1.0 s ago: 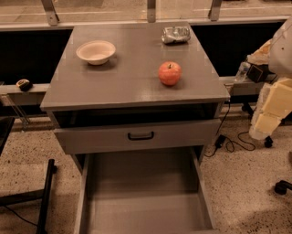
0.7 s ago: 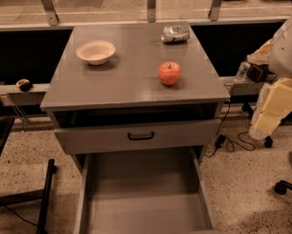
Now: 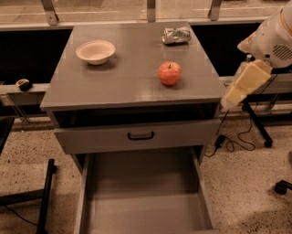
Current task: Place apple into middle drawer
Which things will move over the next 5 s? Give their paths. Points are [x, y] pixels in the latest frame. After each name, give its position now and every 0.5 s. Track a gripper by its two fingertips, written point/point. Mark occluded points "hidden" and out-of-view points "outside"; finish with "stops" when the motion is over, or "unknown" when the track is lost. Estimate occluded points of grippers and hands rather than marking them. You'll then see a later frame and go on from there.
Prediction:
red apple: [170, 74] [170, 74] [169, 74] [170, 73] [172, 70] [180, 89] [182, 94] [174, 118] [165, 142] [168, 154] [171, 173]
robot gripper with yellow fingers: [225, 106]/[238, 47] [186, 83]/[201, 40] [166, 80]/[177, 52] [160, 81]/[166, 62] [163, 79]/[167, 60] [169, 101]/[172, 77] [171, 106]/[174, 81] [164, 130]/[167, 106] [156, 153]/[158, 130] [160, 165]/[161, 144] [162, 184]/[164, 163]

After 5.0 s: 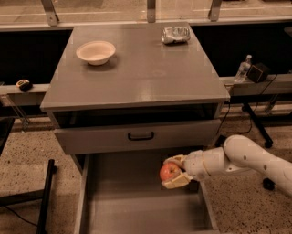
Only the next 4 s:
red apple: [171, 173] [170, 177] [166, 184] [155, 195] [151, 199] [160, 201] [168, 202] [176, 203] [181, 200]
robot gripper with yellow fingers: [162, 184]/[164, 163] [162, 188]/[163, 167] [159, 195]/[159, 174] [150, 207]/[149, 186] [145, 210]/[145, 190] [147, 215]/[146, 185] [149, 220]/[148, 181] [151, 224]/[149, 178] [156, 225]/[150, 177]

